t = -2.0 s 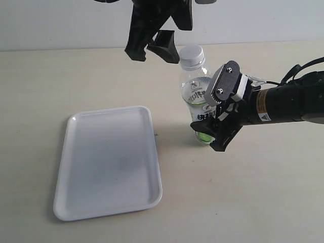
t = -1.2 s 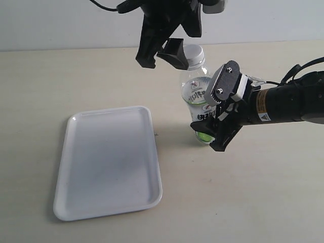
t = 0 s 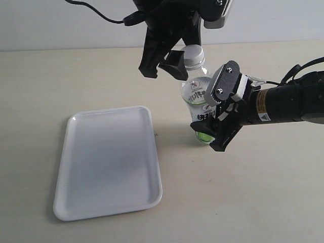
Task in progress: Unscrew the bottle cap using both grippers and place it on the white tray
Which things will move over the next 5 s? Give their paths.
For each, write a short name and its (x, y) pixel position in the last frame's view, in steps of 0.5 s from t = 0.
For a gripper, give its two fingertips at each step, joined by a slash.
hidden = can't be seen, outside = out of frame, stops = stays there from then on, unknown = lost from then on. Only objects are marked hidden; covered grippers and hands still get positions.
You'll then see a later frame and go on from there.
white bottle cap: (191, 54) (191, 54) (192, 55) (193, 54) (192, 54) (192, 54) (198, 37) hidden (131, 88) (120, 124) hidden
robot's left gripper: (195, 49)/(182, 79) (194, 45)/(181, 75) (193, 48)/(183, 71) (189, 48)/(187, 71) (186, 52)/(202, 67) (184, 54)/(206, 63) (189, 36)/(210, 47) outside (122, 87)/(136, 108) (112, 125)/(121, 146) (102, 145)/(109, 165)

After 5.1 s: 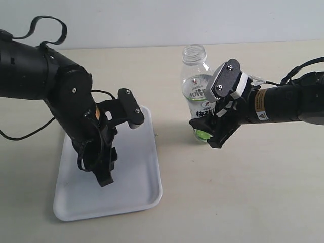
clear plastic bottle with lime label: (199, 94) (199, 94) (199, 94) (201, 92) (202, 91) (203, 91) (205, 91) (206, 91) (207, 93) stops
robot's left gripper: (102, 149)/(109, 169) (106, 150)/(112, 170) (108, 149)/(114, 171) (107, 128)/(117, 153) (115, 104)/(115, 104) (59, 68)/(60, 68) (50, 60)/(51, 60) stops
robot's right gripper: (191, 124)/(204, 102) (191, 124)/(204, 102) (191, 124)/(204, 102) (191, 123)/(205, 101) (191, 118)/(207, 99) (189, 117)/(206, 100) (187, 121)/(210, 98) (188, 122)/(218, 95) (192, 124)/(221, 97) (199, 126)/(231, 100) (191, 139)/(225, 115)

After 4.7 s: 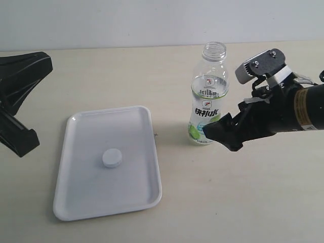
robot's left gripper: (50, 59)/(51, 60) (33, 47)/(34, 47) outside outside outside outside outside outside outside outside outside
robot's right gripper: (203, 129)/(240, 107) (183, 146)/(215, 128) (219, 102)/(219, 101) (269, 118)/(270, 117) (263, 135)/(263, 135) (289, 104)/(289, 104) outside outside outside stops

